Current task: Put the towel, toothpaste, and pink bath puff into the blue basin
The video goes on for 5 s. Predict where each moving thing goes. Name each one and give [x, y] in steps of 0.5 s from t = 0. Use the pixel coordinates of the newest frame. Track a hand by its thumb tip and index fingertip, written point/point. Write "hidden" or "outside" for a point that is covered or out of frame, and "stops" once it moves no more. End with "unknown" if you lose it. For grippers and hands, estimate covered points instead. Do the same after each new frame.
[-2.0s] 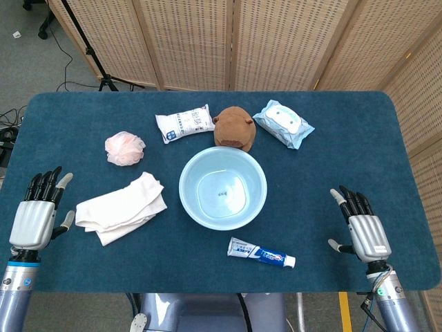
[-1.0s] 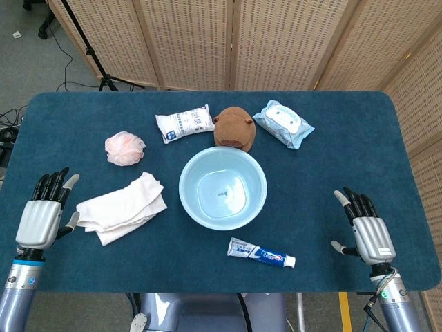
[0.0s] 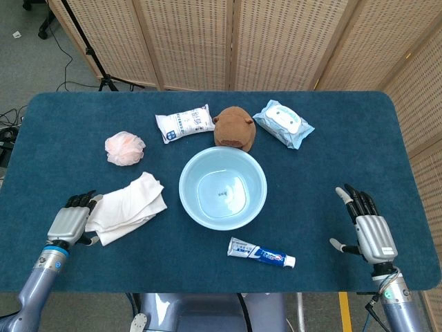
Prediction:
white towel: [123, 208] [123, 208] [124, 207] [124, 207] [123, 205] [129, 194] [169, 170] [204, 170] [217, 184] stops
left robot hand: [98, 237]/[102, 196] [110, 231]/[115, 190] [116, 228]/[122, 186] [115, 227]/[121, 192] [113, 221]/[117, 196] [115, 213]/[120, 184] [150, 188]/[158, 157] [185, 186]/[197, 152] [196, 187]/[211, 151] [163, 199]/[175, 157] [110, 221]/[114, 177]
right robot hand: [331, 239]/[336, 188] [327, 241]/[332, 190] [327, 241]/[331, 190] [327, 241]/[333, 190] [328, 241]/[334, 189] [329, 240]/[336, 187] [331, 238]/[339, 186] [334, 235]/[345, 184] [335, 235]/[344, 184] [331, 237]/[339, 187] [324, 244]/[327, 194]

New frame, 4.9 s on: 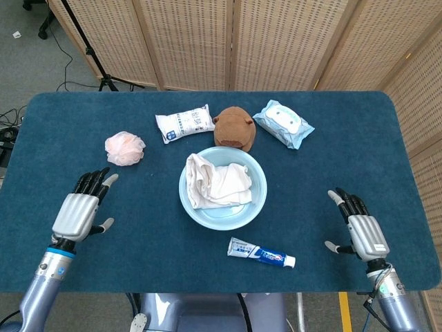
toothpaste tube: [260, 253] [260, 253] [260, 253] [260, 253] [260, 253] [260, 253] [260, 253] [260, 253] [260, 254] [262, 254] [269, 250]
left robot hand: [113, 219]/[117, 175] [99, 226]/[100, 183] [93, 222]/[90, 178] stops
right robot hand: [325, 242]/[329, 192] [319, 253]/[319, 203] [304, 264]/[300, 213] [285, 275]/[279, 225] [281, 277]/[274, 228] [275, 276]/[267, 229] [274, 274]/[265, 237] [272, 269]/[265, 242] [272, 266]/[267, 244] [274, 264]/[270, 245] [281, 260]/[278, 242]

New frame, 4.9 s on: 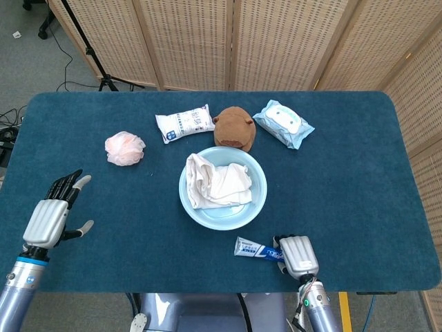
toothpaste tube: [267, 252] [280, 239] [287, 233] [293, 225] [296, 217] [297, 210] [291, 199] [278, 191] [262, 197] [244, 212] [232, 219]
right robot hand: [278, 263]/[275, 244] [292, 250]/[289, 232] [297, 245]/[295, 227] [303, 237]/[300, 218] [305, 229]/[302, 208] [306, 222]/[302, 200] [299, 214]/[294, 189] [285, 206]/[278, 179] [268, 210]/[260, 184] [258, 216]/[249, 187] [261, 216]/[252, 183]

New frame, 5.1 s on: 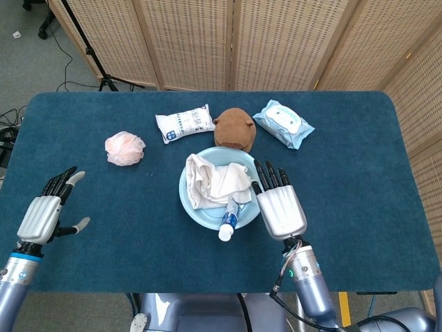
pink bath puff: [124, 149] [124, 149] [124, 149] [124, 149] [124, 149] [124, 149] [125, 149] [126, 149] [129, 147] [142, 139] [192, 162]
left robot hand: [89, 218]/[85, 172] [91, 218]/[87, 173] [94, 220]/[93, 176] [97, 220]/[97, 177] [89, 199]/[89, 156] [94, 175]/[98, 133] [113, 163]/[122, 126] [119, 165]/[130, 130] [122, 159]/[130, 134] [135, 154]/[144, 125] [179, 177]/[195, 147]
right robot hand: [262, 215]/[253, 182] [296, 208]/[289, 171] [326, 222]/[325, 184] [350, 236]/[356, 189] [360, 238]/[368, 189] [360, 236]/[370, 186] [365, 234]/[378, 184] [369, 232]/[384, 183] [368, 232]/[384, 183] [368, 232]/[386, 182] [371, 232]/[390, 181]

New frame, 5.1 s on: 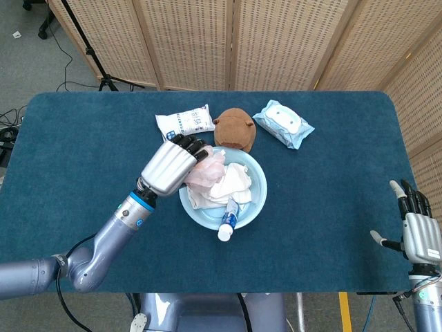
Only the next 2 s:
pink bath puff: [204, 168] [225, 183] [243, 187] stops
left robot hand: [189, 183]/[207, 154] [195, 188]/[215, 158] [177, 189]/[193, 154] [117, 203]/[120, 162] [82, 218]/[77, 178]
right robot hand: [372, 232]/[391, 181] [375, 231]/[397, 181] [373, 231]/[394, 181] [363, 232]/[379, 183] [352, 235]/[363, 185]

